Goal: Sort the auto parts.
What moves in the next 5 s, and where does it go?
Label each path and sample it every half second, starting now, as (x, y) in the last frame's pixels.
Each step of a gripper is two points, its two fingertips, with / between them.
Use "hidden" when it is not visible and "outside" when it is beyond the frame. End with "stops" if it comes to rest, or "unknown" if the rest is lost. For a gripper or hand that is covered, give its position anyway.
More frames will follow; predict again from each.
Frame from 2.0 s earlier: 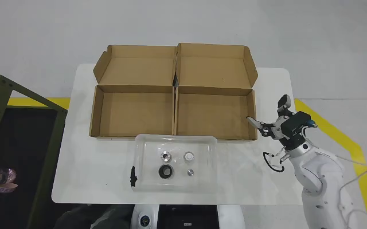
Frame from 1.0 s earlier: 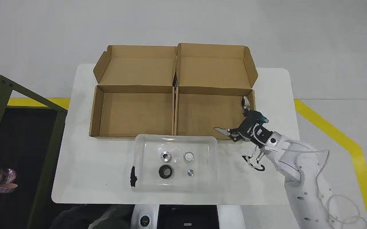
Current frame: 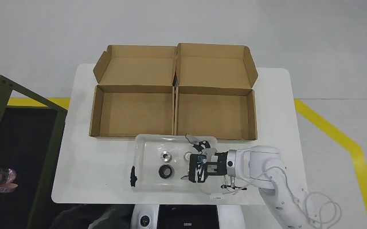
small white plastic bottle: (189, 157) (189, 157) (189, 157) (185, 157) (174, 158) (161, 152) (156, 135) (164, 117) (175, 100) (181, 98) (186, 101)
robot's right gripper: (182, 180)/(186, 136) (184, 181)/(186, 140) (185, 176)/(189, 139) (183, 162)/(183, 152) (172, 164)/(172, 153) (156, 159)/(155, 147) (150, 141)/(150, 127) (154, 125)/(156, 111) (167, 105)/(171, 93) (179, 96)/(184, 87) (185, 98)/(190, 91)

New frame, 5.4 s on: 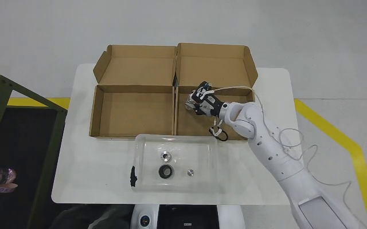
small silver metal cap: (190, 172) (190, 172) (190, 172) (190, 172) (190, 172) hidden hidden hidden hidden hidden (171, 156)
robot's right gripper: (186, 102)/(191, 96) (180, 111)/(196, 85) (178, 119)/(196, 83) (176, 144)/(189, 104) (175, 169)/(185, 127) (182, 181)/(190, 141) (187, 183)/(193, 144) (187, 182)/(191, 150) (187, 173)/(187, 167) (182, 167)/(183, 162) (173, 161)/(173, 155)

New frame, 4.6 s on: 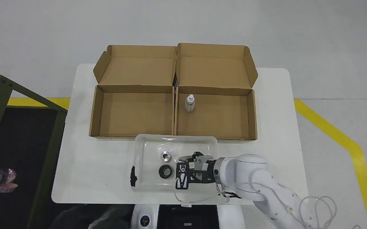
small silver metal cap: hidden (171, 156) (171, 143) (178, 131) (189, 121) (200, 110) hidden hidden hidden (199, 110) (199, 110)
robot's right gripper: (182, 166)/(182, 161) (171, 158)/(171, 152) (165, 146)/(166, 140) (178, 125)/(180, 119) (194, 111)/(196, 106) (197, 110)/(199, 106) (199, 110)/(200, 107) (195, 114)/(198, 108) (194, 115)/(202, 99) (180, 137)/(186, 116) (162, 159)/(164, 137)

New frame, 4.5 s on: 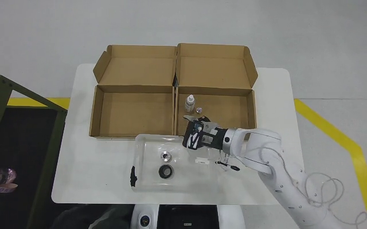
silver metal bushing: (166, 156) hidden hidden (166, 156) (166, 156) hidden hidden hidden (153, 152) (152, 144) (153, 132)
robot's right gripper: (180, 137)/(186, 116) (162, 159)/(164, 137) (161, 163)/(162, 143) (166, 162)/(167, 144) (166, 162)/(168, 144) (163, 164)/(165, 146) (162, 164)/(163, 147) (159, 160)/(159, 151) (150, 159)/(150, 149) (148, 149)/(148, 138) (150, 138)/(151, 127)

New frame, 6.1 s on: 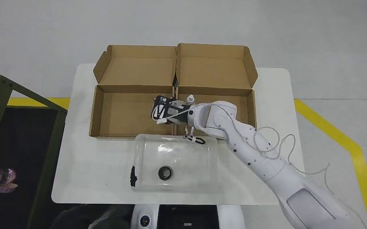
robot's right gripper: (153, 112)/(155, 103) (152, 108)/(154, 100) (153, 106)/(156, 98) (154, 109)/(157, 96) (142, 110)/(146, 92) (138, 128)/(141, 108) (149, 150)/(151, 126) (158, 166)/(158, 142) (159, 179)/(159, 154) (161, 183)/(160, 158) (163, 183)/(162, 159)

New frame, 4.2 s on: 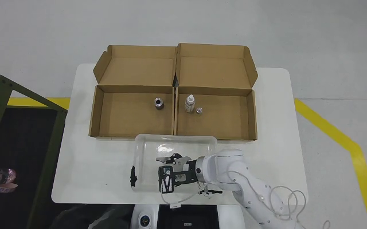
black bearing ring: (165, 173) (165, 173) (165, 172) (162, 169) (157, 164) (153, 160) (149, 156) (151, 143) (152, 130) (153, 118) (152, 115)
robot's right gripper: (160, 182)/(159, 157) (162, 183)/(161, 159) (163, 182)/(162, 159) (161, 179)/(161, 157) (155, 172)/(155, 155) (150, 169)/(150, 151) (147, 165)/(147, 146) (147, 157)/(148, 137) (149, 141)/(151, 122) (150, 126)/(153, 108) (148, 123)/(151, 107)

